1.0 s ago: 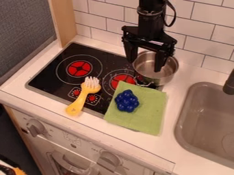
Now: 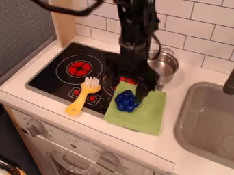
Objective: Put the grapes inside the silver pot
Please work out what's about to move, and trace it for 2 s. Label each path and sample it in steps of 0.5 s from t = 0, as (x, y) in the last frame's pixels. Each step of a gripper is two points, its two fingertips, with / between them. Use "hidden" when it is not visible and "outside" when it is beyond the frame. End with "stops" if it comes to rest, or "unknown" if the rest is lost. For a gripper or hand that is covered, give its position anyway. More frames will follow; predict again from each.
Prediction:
blue toy grapes: (127, 101) (133, 101) (140, 98) (146, 55) (145, 53)
black robot gripper: (114, 89)/(139, 101) (123, 97)/(146, 108) (130, 96)/(152, 106) (136, 55)/(157, 61) (135, 53)/(157, 60)

